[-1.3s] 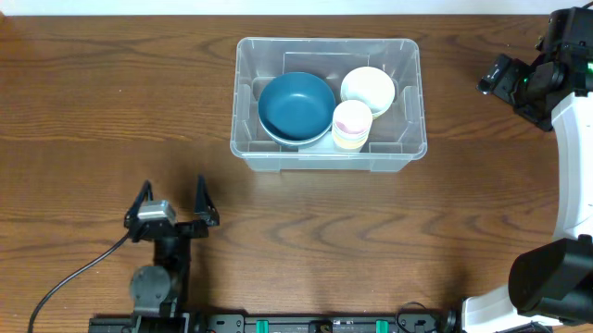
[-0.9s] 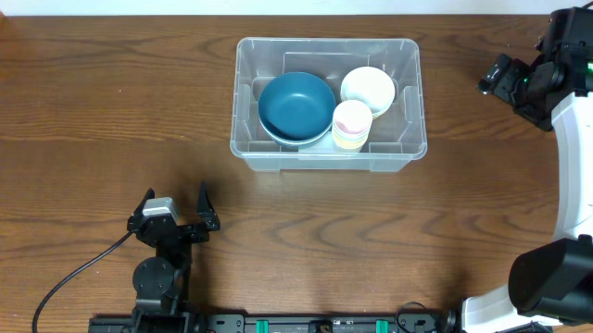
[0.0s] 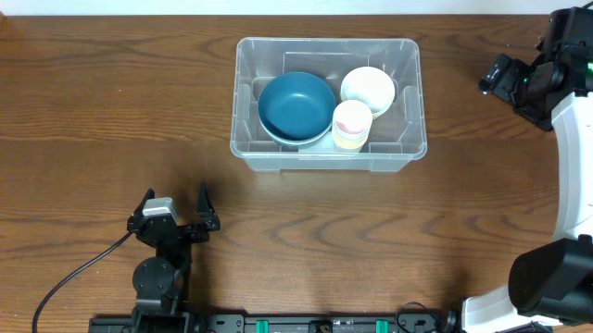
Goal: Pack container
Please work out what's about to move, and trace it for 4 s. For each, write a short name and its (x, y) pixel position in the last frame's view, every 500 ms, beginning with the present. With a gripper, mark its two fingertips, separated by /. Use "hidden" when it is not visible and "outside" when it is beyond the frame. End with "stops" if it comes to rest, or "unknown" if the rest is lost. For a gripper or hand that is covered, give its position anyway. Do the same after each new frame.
robot's right gripper: (486, 83)/(529, 110) (476, 80)/(530, 104) (471, 143)/(524, 158) (442, 177)/(491, 179) (431, 185)/(481, 185) stops

